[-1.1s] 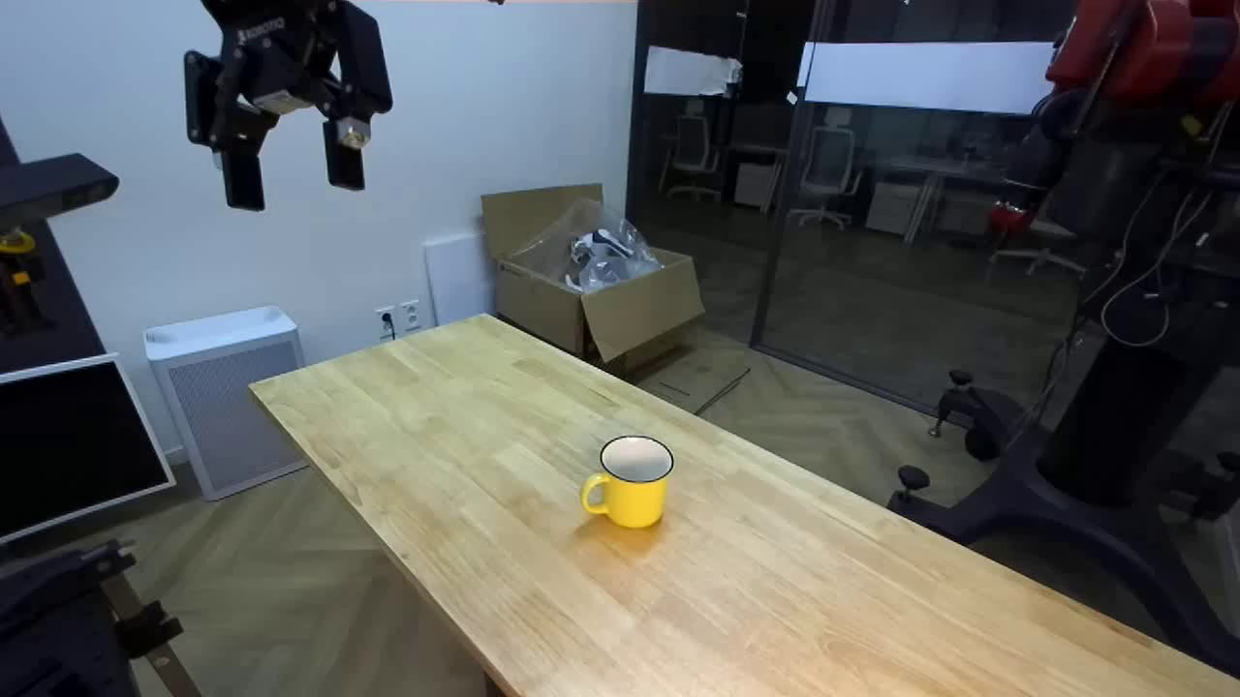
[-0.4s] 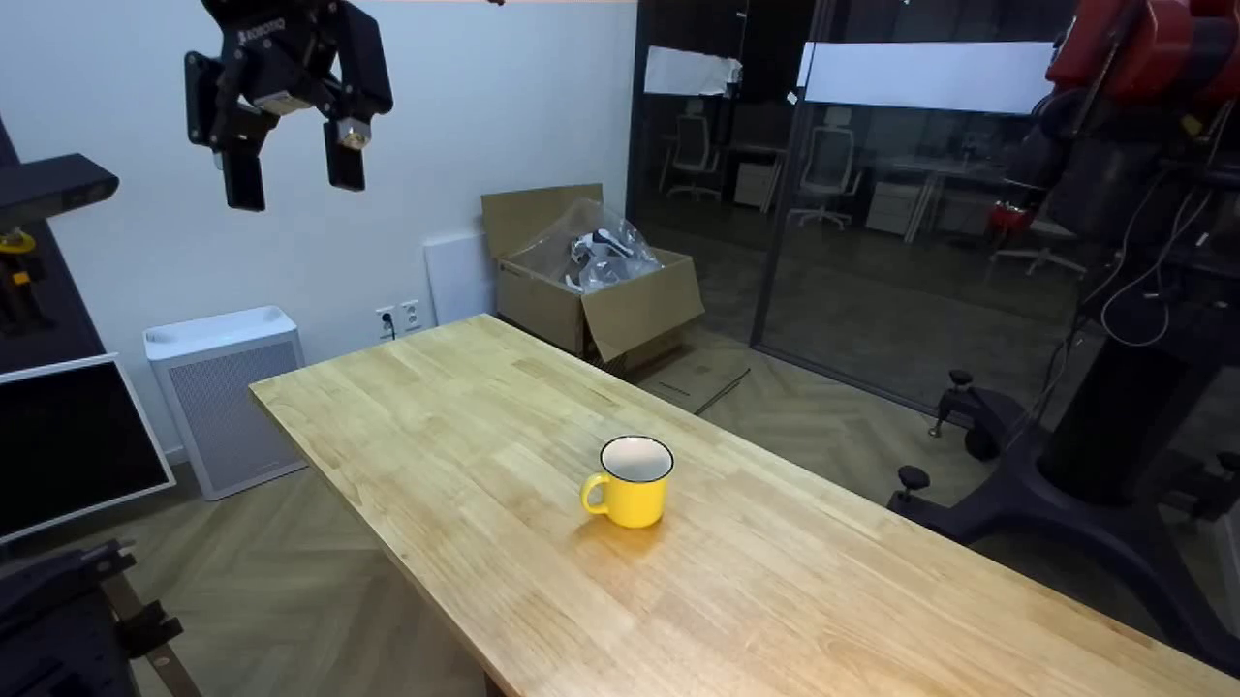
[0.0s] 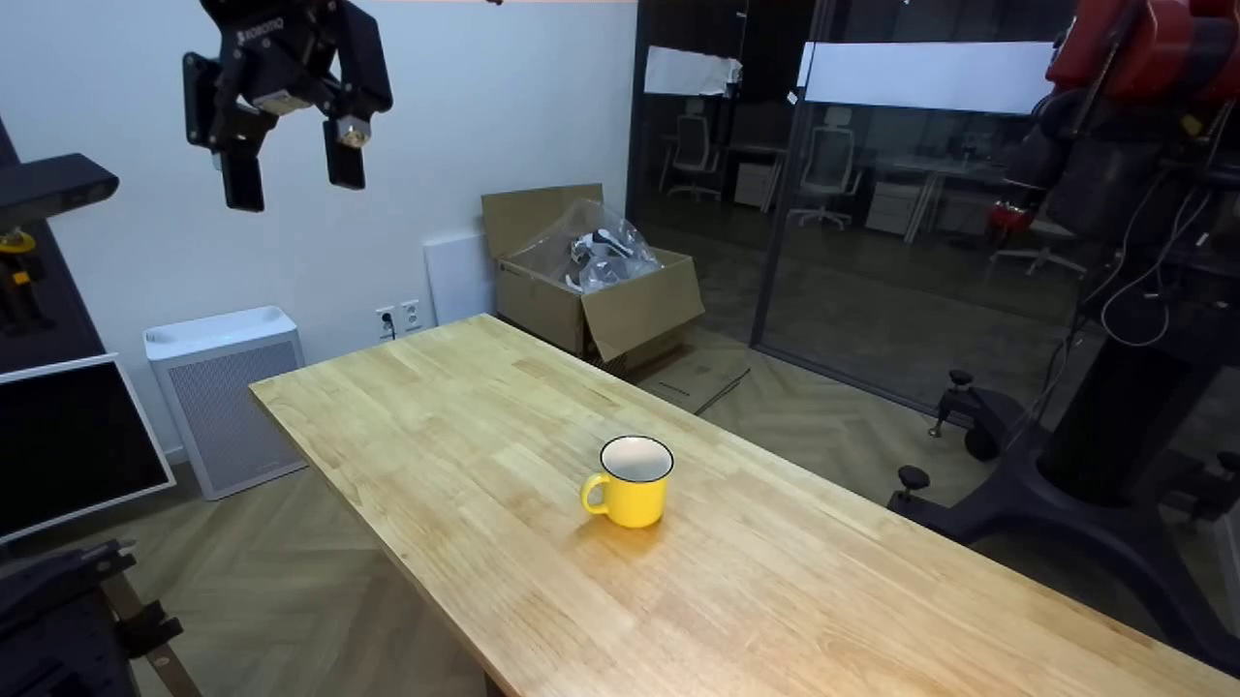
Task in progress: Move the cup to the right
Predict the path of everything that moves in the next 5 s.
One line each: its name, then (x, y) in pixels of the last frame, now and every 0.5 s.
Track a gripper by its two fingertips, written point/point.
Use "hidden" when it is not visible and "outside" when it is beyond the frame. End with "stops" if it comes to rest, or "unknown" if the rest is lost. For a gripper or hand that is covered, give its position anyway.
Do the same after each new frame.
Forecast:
gripper: (347, 184)/(253, 205) (337, 182)/(241, 205) (349, 179)/(257, 204) (447, 236)/(381, 235) (563, 331)/(496, 316) (595, 352)/(524, 346) (605, 384)/(535, 369) (659, 408)/(590, 392) (675, 420)/(608, 403) (683, 456)/(618, 433) (694, 477)/(632, 449)

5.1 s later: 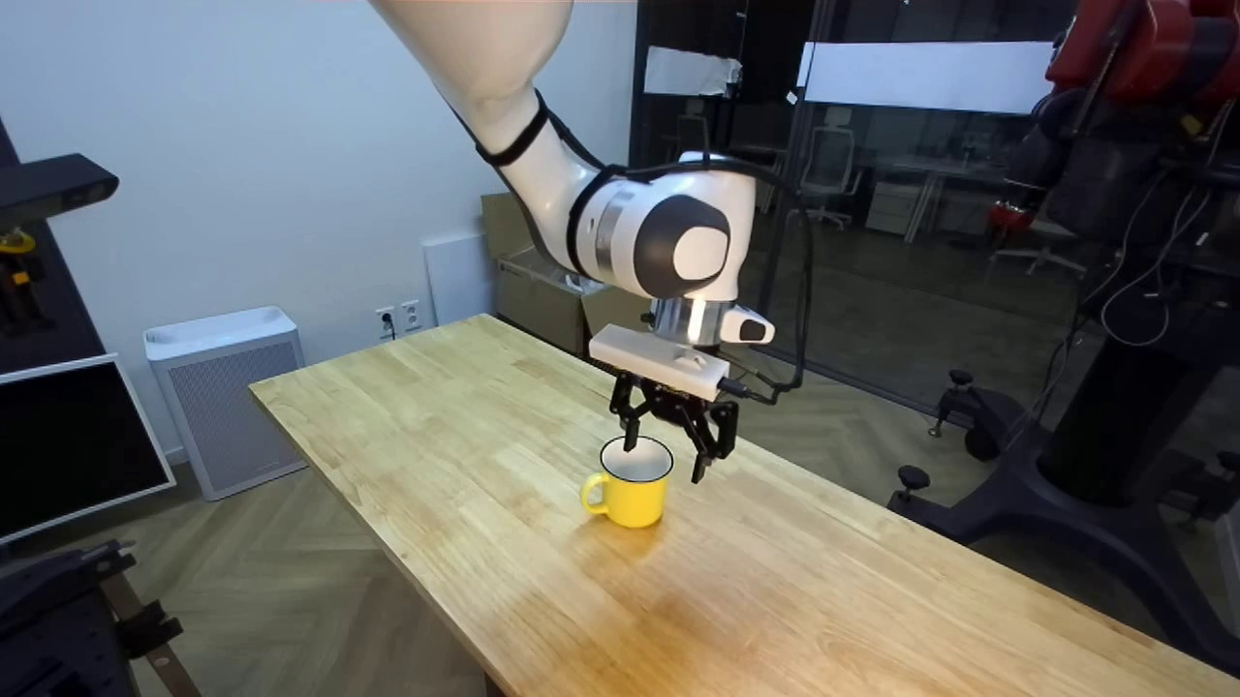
yellow cup: (632, 482) (632, 482) (632, 482) (629, 482) (621, 484) (615, 488) (619, 490) (652, 507) (677, 525) (677, 549) (685, 566)
gripper: (694, 479)/(633, 451) (698, 487)/(639, 458) (693, 505)/(647, 481) (665, 501)/(649, 492) (654, 499)/(648, 496) (648, 503)/(641, 500) (650, 506)/(644, 502) (688, 533)/(682, 528) (709, 551)/(703, 546) (709, 584)/(703, 577) (715, 604)/(704, 588)

